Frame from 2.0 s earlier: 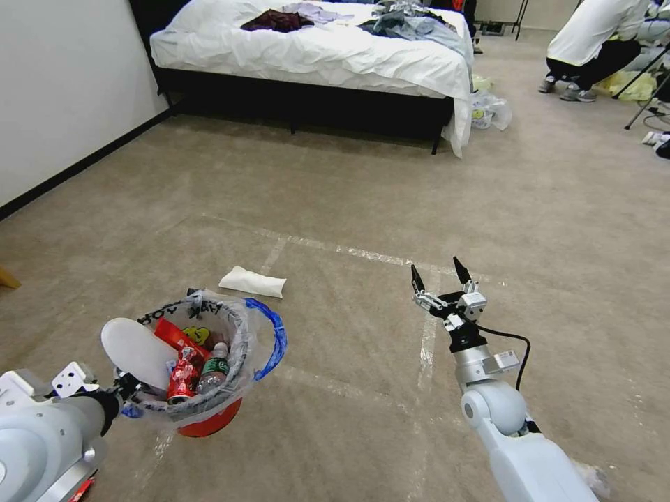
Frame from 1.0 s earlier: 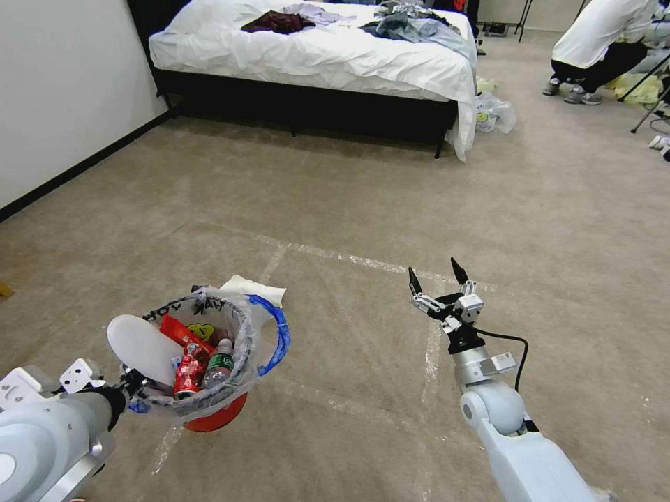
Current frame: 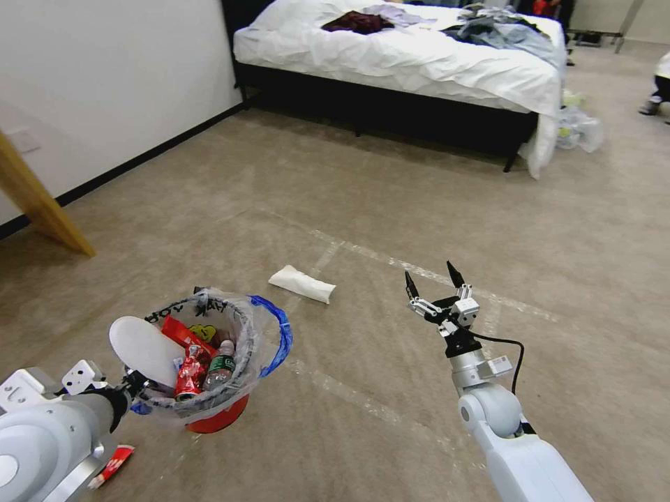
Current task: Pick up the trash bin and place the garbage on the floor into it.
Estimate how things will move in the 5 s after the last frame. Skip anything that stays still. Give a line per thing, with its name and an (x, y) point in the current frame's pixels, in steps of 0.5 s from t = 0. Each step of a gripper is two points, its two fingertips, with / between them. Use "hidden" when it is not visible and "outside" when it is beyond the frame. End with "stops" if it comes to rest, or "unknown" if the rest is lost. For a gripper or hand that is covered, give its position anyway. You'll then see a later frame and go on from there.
red trash bin with plastic liner: (204, 360) (195, 358) (195, 360) (195, 360) (196, 359) (199, 358) (199, 358) (199, 358) (197, 359) (194, 357) (187, 356)
white paper towel: (303, 284) (316, 283) (316, 283) (316, 283) (316, 284) (316, 290) (316, 301) (316, 318) (316, 342) (317, 363) (317, 371)
robot's right gripper: (451, 264)/(409, 273) (448, 266)/(407, 275) (447, 269)/(406, 278) (446, 272)/(405, 282) (443, 273)/(403, 283) (439, 274)/(399, 284) (434, 274)/(395, 284) (430, 274)/(392, 284) (429, 274)/(390, 284) (427, 271)/(389, 282) (425, 265)/(387, 279)

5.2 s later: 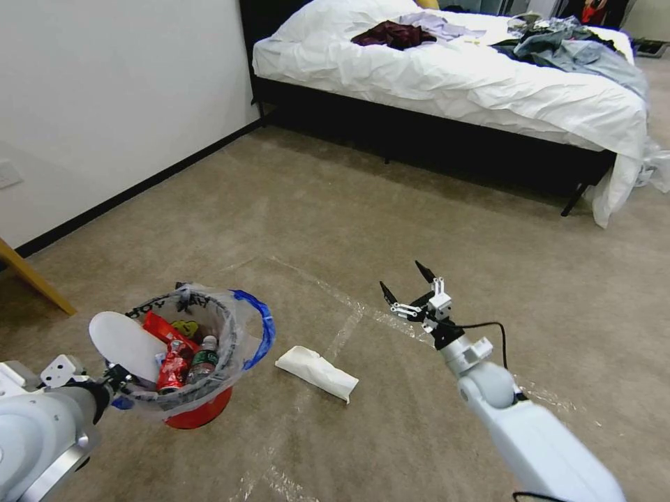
red trash bin with plastic liner: (184, 356) (176, 357) (181, 359) (184, 361) (187, 363) (189, 363) (190, 362) (191, 361) (195, 358) (202, 355) (206, 353)
white paper towel: (317, 373) (317, 373) (317, 373) (317, 373) (317, 373) (311, 356) (304, 335) (297, 314) (293, 232) (234, 242) (194, 280)
robot's left gripper: (129, 377)/(131, 375) (118, 377)/(120, 375) (124, 380)/(126, 378) (127, 382)/(129, 380) (131, 383)/(133, 381) (131, 386)/(133, 384) (131, 382)/(133, 380) (136, 381)/(138, 379) (138, 380)/(140, 378) (147, 375)/(149, 373) (153, 371)/(154, 369)
robot's right gripper: (421, 263)/(385, 281) (373, 254)/(351, 286) (328, 325)/(328, 362) (323, 356)/(322, 392) (326, 358)/(323, 392) (331, 359)/(324, 390) (325, 378)/(322, 393) (314, 360)/(313, 360) (314, 240)/(313, 240) (230, 277)/(230, 277) (207, 311)/(207, 311)

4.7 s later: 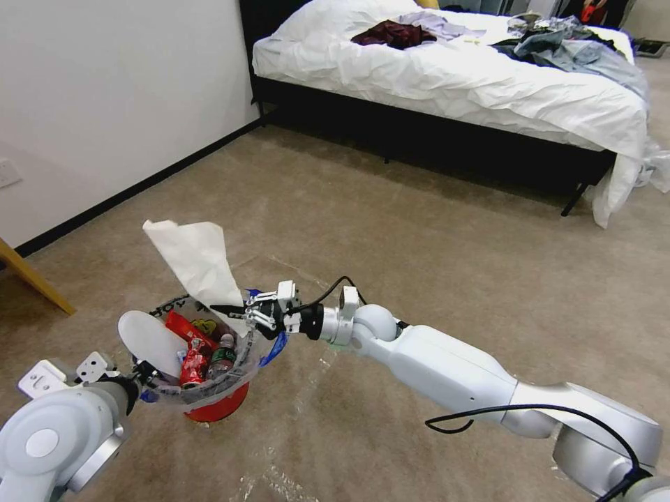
red trash bin with plastic liner: (205, 354) (206, 353) (206, 352) (207, 350) (207, 349) (210, 346) (215, 341) (217, 336) (217, 333) (217, 337) (217, 344)
white paper towel: (200, 272) (189, 286) (182, 299) (180, 313) (177, 326) (178, 332) (181, 332) (183, 329) (183, 328) (184, 331) (186, 336)
robot's left gripper: (150, 372)/(152, 371) (150, 371)/(152, 369) (151, 369)/(153, 367) (150, 366)/(151, 364) (152, 369)/(153, 367) (160, 369)/(162, 367) (175, 375)/(176, 373) (171, 359)/(172, 357) (173, 356)/(174, 354) (173, 363)/(174, 362) (165, 375)/(176, 355)
robot's right gripper: (220, 300)/(220, 301) (209, 323)/(209, 323) (209, 316)/(206, 332) (219, 297)/(209, 339) (238, 214)/(213, 252) (380, 207)/(343, 222) (417, 259)/(380, 273) (411, 263)/(374, 277) (406, 268)/(370, 282) stops

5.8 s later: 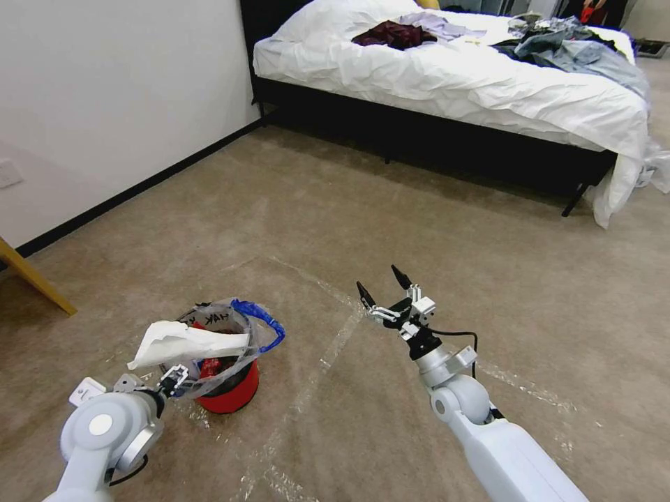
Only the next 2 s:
robot's left gripper: (158, 413)/(187, 371) (129, 413)/(167, 370) (87, 329)/(147, 305) (95, 315)/(156, 298) (118, 307)/(174, 292)
robot's right gripper: (395, 267)/(361, 283) (387, 265)/(352, 280) (447, 251)/(407, 253) (483, 270)/(439, 269) (480, 278)/(434, 280)

